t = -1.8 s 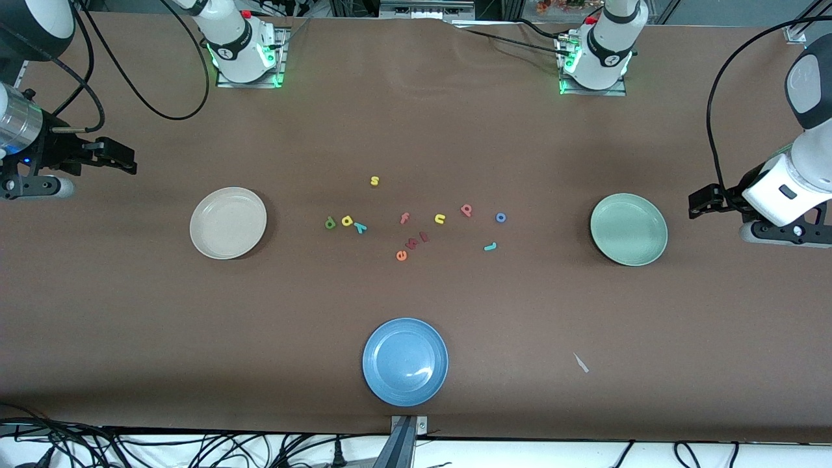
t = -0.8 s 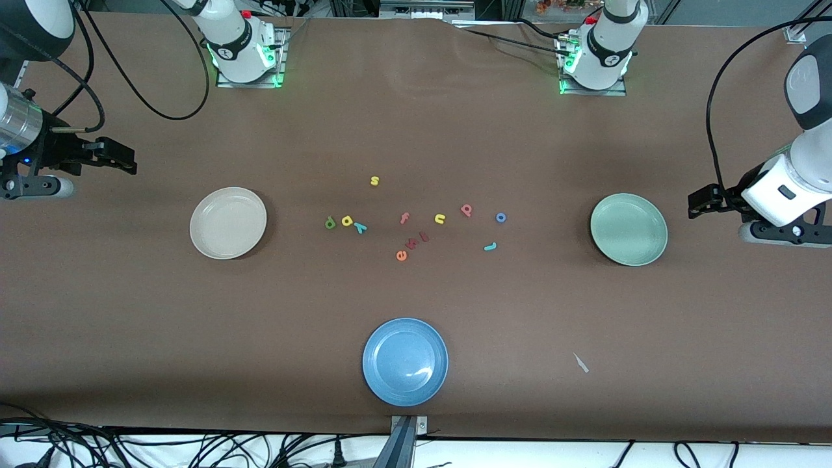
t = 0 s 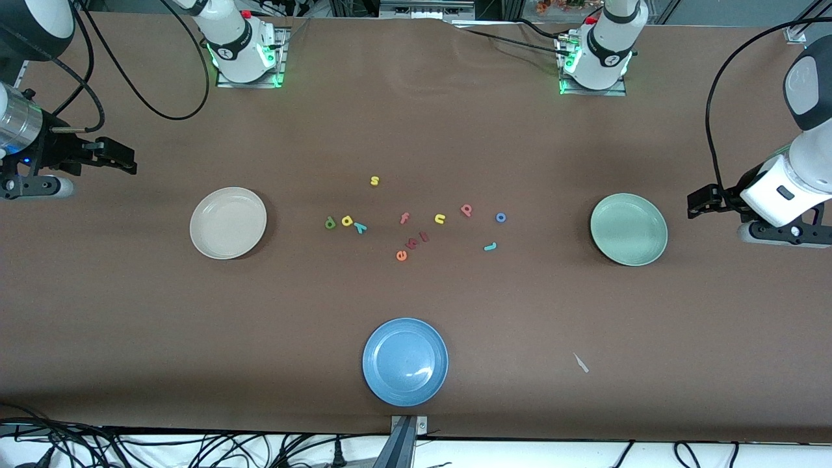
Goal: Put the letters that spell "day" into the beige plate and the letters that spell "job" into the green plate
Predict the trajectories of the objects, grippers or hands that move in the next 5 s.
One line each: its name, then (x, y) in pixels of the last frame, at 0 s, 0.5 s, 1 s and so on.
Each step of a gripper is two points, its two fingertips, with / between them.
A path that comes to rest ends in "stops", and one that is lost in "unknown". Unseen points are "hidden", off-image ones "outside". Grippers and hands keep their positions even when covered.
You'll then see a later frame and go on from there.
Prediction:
robot's left gripper: (691, 214)/(740, 217) (691, 213)/(740, 217) (691, 213)/(740, 217) (691, 213)/(739, 217) (691, 213)/(739, 217) (690, 213)/(739, 217) (688, 210)/(737, 214) (640, 203)/(686, 207) (555, 204)/(596, 200) (491, 215)/(525, 207) (483, 220)/(515, 211)
robot's right gripper: (83, 171)/(133, 169) (83, 171)/(133, 169) (82, 171)/(132, 169) (76, 171)/(127, 170) (74, 173)/(125, 173) (106, 181)/(155, 177) (178, 212)/(222, 206) (258, 220)/(298, 220) (303, 218)/(339, 220) (306, 215)/(341, 215) (310, 219)/(343, 217)

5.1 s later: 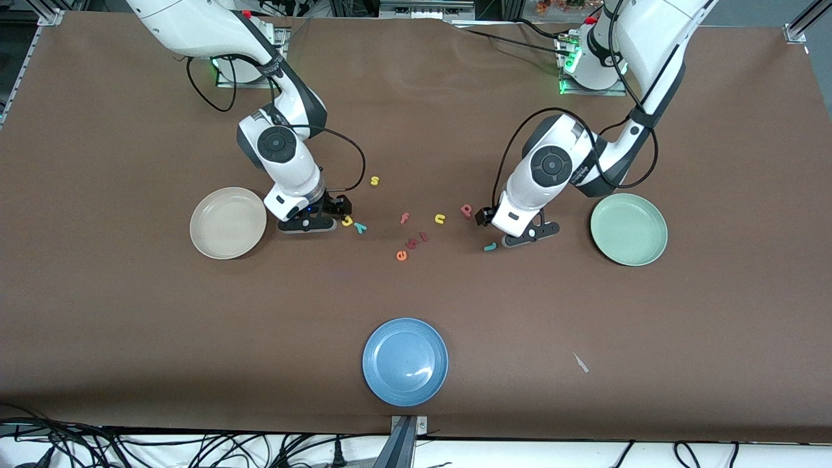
robot's left gripper: (484, 222)/(517, 213) (492, 229)/(521, 222) (491, 226)/(512, 221) (492, 225)/(510, 221) (497, 222)/(505, 220) (507, 216)/(514, 214) (540, 214)/(548, 212) (616, 222)/(625, 222) (626, 236)/(642, 237) (579, 236)/(613, 232) (512, 237)/(536, 218)
robot's right gripper: (309, 219)/(342, 218) (305, 225)/(336, 223) (309, 226)/(338, 224) (317, 228)/(334, 226) (319, 228)/(333, 227) (320, 228)/(331, 227) (283, 234)/(293, 232) (215, 238)/(227, 235) (207, 232)/(236, 226) (279, 219)/(307, 217) (323, 213)/(350, 212)

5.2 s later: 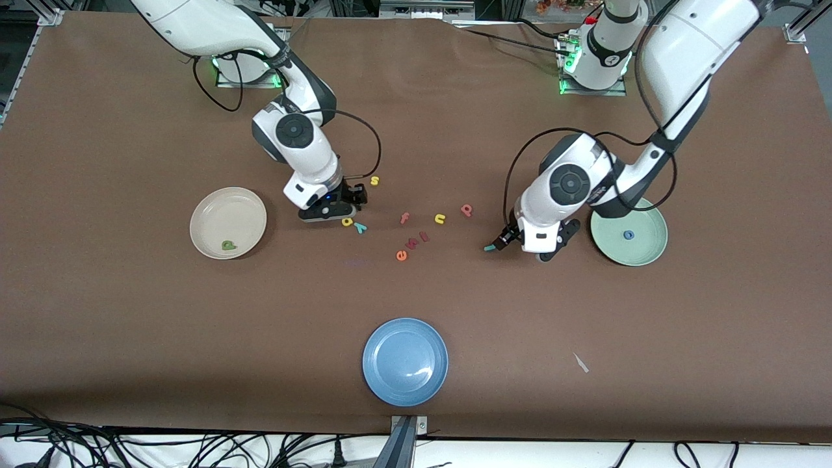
yellow letter a: (347, 221) (347, 221) (347, 221) (347, 221) hidden hidden (343, 222) hidden hidden hidden (226, 220)
teal letter j: (490, 246) hidden hidden hidden hidden hidden hidden hidden (623, 222) hidden (623, 222)
robot's left gripper: (499, 241)/(520, 220) (494, 264)/(507, 238) (489, 264)/(500, 237) (486, 258)/(494, 240) (487, 256)/(492, 245) (491, 252)/(493, 248) (533, 230)/(537, 226) (614, 222)/(619, 219) (630, 221)/(637, 219) (606, 224)/(633, 215) (526, 220)/(554, 199)
robot's right gripper: (331, 211)/(358, 208) (337, 214)/(363, 205) (337, 221)/(362, 210) (336, 224)/(359, 212) (337, 229)/(360, 218) (339, 229)/(357, 220) (341, 228)/(354, 221) (331, 228)/(340, 224) (266, 231)/(276, 227) (225, 215)/(239, 211) (238, 214)/(267, 206)

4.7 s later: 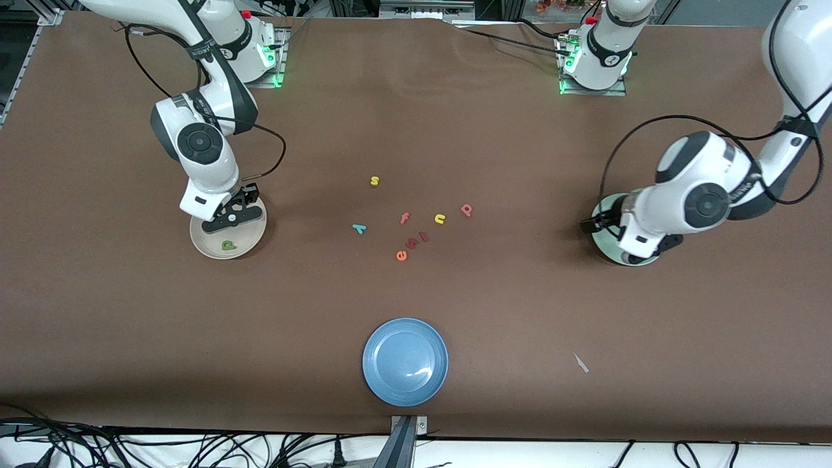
teal letter y: (360, 229) (360, 229) (360, 229) (360, 229) (360, 229) hidden hidden hidden hidden (246, 204) (246, 204)
red letter b: (467, 209) (467, 209) (467, 209) hidden hidden hidden hidden hidden hidden (607, 237) (607, 237)
robot's left gripper: (583, 222)/(615, 207) (498, 220)/(524, 198) (467, 222)/(487, 198) (459, 215)/(475, 194) (458, 216)/(471, 200) (461, 213)/(466, 207) (506, 226)/(512, 219) (589, 220)/(598, 215) (615, 223)/(624, 219) (604, 234)/(626, 225) (632, 249)/(671, 236)
robot's right gripper: (221, 214)/(243, 207) (262, 219)/(291, 212) (321, 224)/(349, 225) (344, 215)/(369, 222) (343, 223)/(368, 227) (348, 226)/(365, 229) (348, 228)/(362, 230) (292, 233)/(307, 233) (220, 210)/(236, 209) (211, 199)/(248, 197) (200, 207)/(240, 207)

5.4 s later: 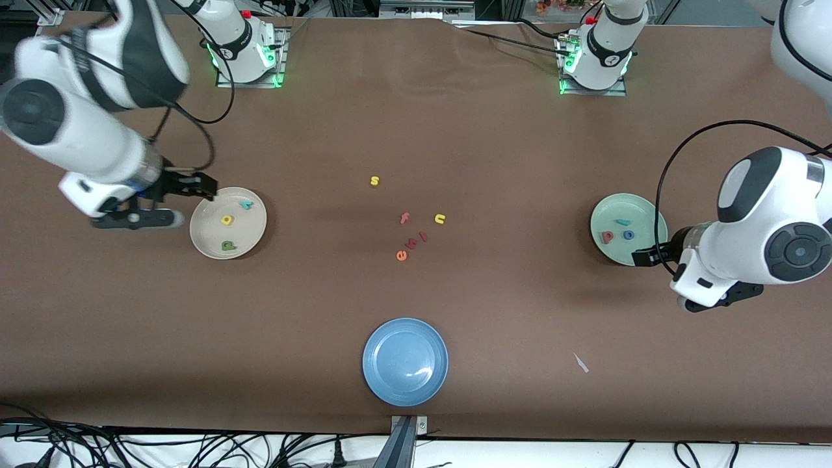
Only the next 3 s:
robot's left gripper: (640, 253)/(683, 240) (669, 242)/(716, 242) (693, 239)/(742, 240) (658, 249)/(703, 249) (678, 246)/(725, 247) (679, 240)/(726, 243) (670, 236)/(717, 240)
robot's right gripper: (162, 197)/(207, 196) (89, 177)/(138, 174) stops

